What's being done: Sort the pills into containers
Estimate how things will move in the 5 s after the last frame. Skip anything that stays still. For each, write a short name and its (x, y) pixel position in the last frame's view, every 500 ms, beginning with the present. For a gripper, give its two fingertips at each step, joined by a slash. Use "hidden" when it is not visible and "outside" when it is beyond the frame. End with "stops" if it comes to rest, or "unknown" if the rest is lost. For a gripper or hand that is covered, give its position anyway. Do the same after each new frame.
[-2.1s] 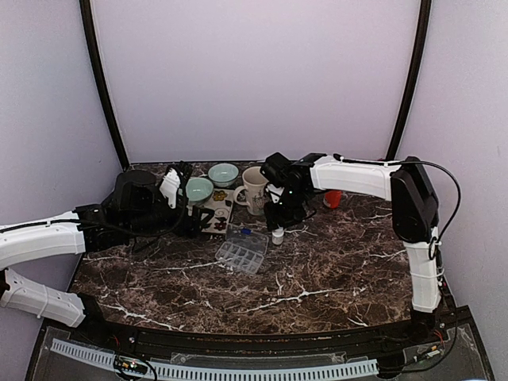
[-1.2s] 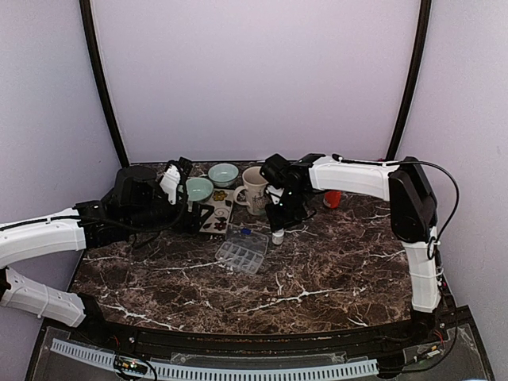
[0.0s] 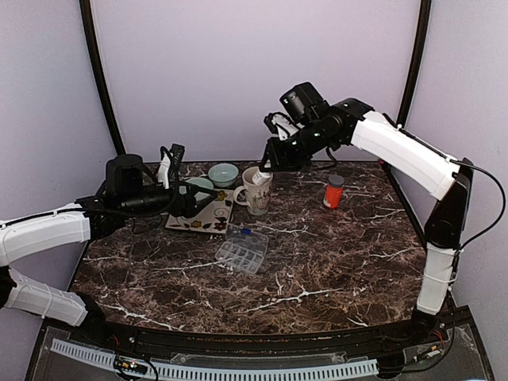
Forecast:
white pill bottle: (262, 176) (243, 171) (231, 165) (225, 166) (220, 165) (217, 166) (217, 164) (216, 165) (214, 163) (215, 158) (215, 157)
white bottle cap: (268, 167) (252, 163) (241, 158) (236, 159) (231, 159) (229, 159) (229, 158) (228, 159) (225, 157) (225, 152) (226, 152)
robot's left gripper: (198, 188)/(215, 194) (209, 178)/(211, 175) (214, 179)/(211, 175) (217, 175)/(212, 169) (217, 172)/(211, 167) (216, 172)/(212, 168) (216, 170)/(212, 166) (216, 172)/(211, 167) (215, 168)/(208, 162) (214, 166)/(207, 161) (214, 163)/(210, 162)
robot's right gripper: (261, 169)/(270, 169) (244, 164)/(251, 166) (234, 156)/(241, 159) (228, 157)/(233, 160) (223, 156)/(228, 160) (221, 158)/(226, 161) (221, 156)/(226, 159) (222, 159)/(225, 160) (223, 156)/(226, 156) (223, 162)/(228, 162) (226, 161)/(233, 167)

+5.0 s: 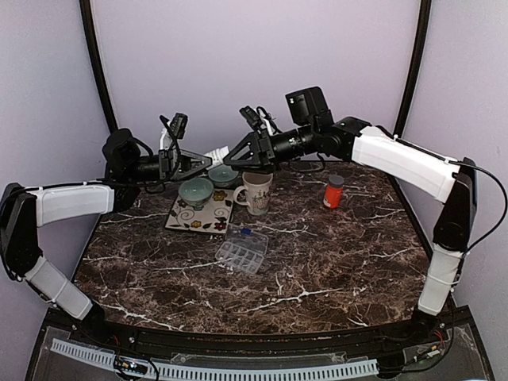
white bottle cap: (226, 152) (228, 156) (229, 160) (230, 164) (232, 162) (234, 160) (235, 158) (234, 158) (233, 156) (233, 156) (236, 150)
robot's left gripper: (214, 163)/(210, 162) (209, 168)/(208, 171) (211, 169)/(211, 172) (213, 169)/(213, 173) (216, 169)/(215, 172) (219, 169)/(218, 170) (223, 165)/(218, 162) (224, 169)/(217, 164) (223, 168)/(216, 162) (223, 168)/(216, 164) (222, 161)/(216, 159)
robot's right gripper: (226, 161)/(233, 167) (228, 155)/(235, 165) (228, 155)/(235, 166) (226, 157)/(232, 168) (226, 159)/(230, 167) (228, 160)/(232, 164) (233, 155)/(235, 155) (232, 159)/(235, 156) (229, 160)/(236, 156) (229, 162)/(237, 158) (235, 164)/(244, 164)

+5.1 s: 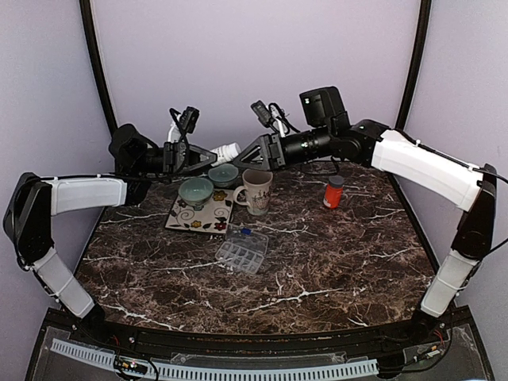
white bottle cap: (237, 149) (237, 152) (237, 159) (238, 159) (239, 160) (240, 159) (240, 153) stops
robot's left gripper: (221, 160)/(216, 159) (220, 162)/(217, 162) (220, 166)/(218, 168) (223, 164)/(222, 167) (225, 167)/(224, 169) (225, 166)/(224, 168) (226, 162)/(223, 162) stops
robot's right gripper: (235, 162)/(245, 163) (247, 140)/(255, 150) (240, 147)/(249, 161) (237, 148)/(246, 161) (235, 153)/(241, 163) (236, 156)/(240, 162) (237, 152)/(240, 154) (237, 149)/(240, 148) stops

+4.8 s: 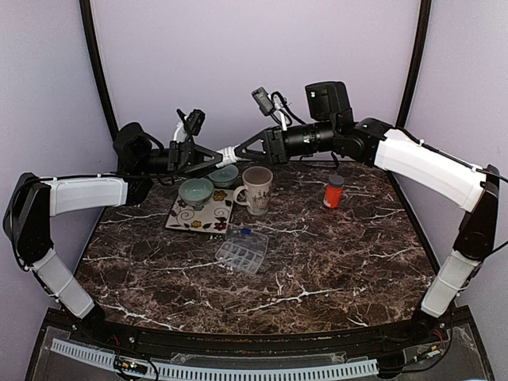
robot's right gripper: (238, 151)/(241, 149) (236, 153)/(241, 150) (235, 154)/(242, 151) (234, 156)/(241, 153) (234, 159)/(242, 157) (239, 165)/(247, 164) (247, 157)/(255, 165) (243, 157)/(251, 171) (241, 150)/(249, 166) (239, 148)/(246, 163) (239, 153)/(244, 162)

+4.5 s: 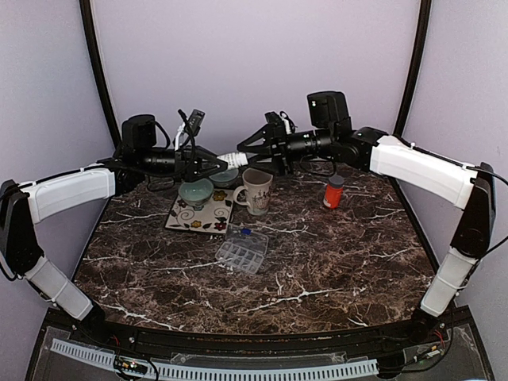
white bottle cap: (245, 159) (245, 156) (246, 154) (247, 151) (247, 153) (248, 154) (249, 152) (251, 148) (252, 143) (256, 139) (264, 142)
robot's right gripper: (239, 148)/(246, 163) (240, 154)/(244, 162) (241, 152)/(244, 158) (243, 149)/(246, 150) (245, 153)/(248, 152) (246, 154)/(249, 153) (247, 152)/(249, 151) (245, 147)/(248, 146) (245, 145)/(248, 144) (249, 139)/(253, 139) (258, 140)/(262, 140)

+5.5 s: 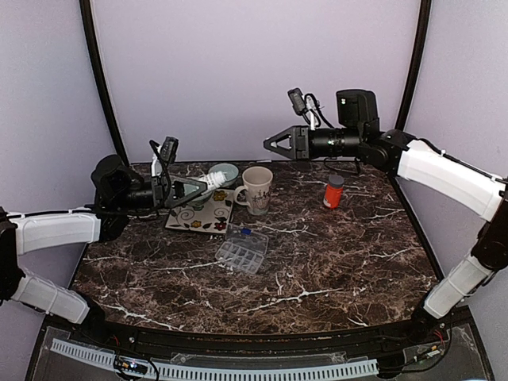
white pill bottle: (211, 182) (206, 203) (200, 225) (204, 237) (206, 243) (208, 246) (210, 245) (213, 249) (215, 252) (216, 255) (218, 256)
white bottle cap: (272, 144) (279, 149) (286, 154) (289, 155) (291, 157) (293, 155) (295, 157) stops
robot's left gripper: (208, 186)/(205, 186) (200, 213)/(200, 214) (196, 230)/(197, 230) (201, 243)/(202, 244) (203, 247)/(204, 248) (205, 251)/(207, 251) (208, 248)/(210, 248) (210, 253)/(213, 253) (212, 255)/(216, 255) (212, 258)/(216, 259) (214, 259)/(219, 259)
robot's right gripper: (266, 144)/(270, 144) (276, 151)/(281, 151) (279, 153)/(284, 153) (283, 154)/(288, 155) (284, 155)/(290, 156) (285, 153)/(291, 153) (288, 158)/(293, 158) stops

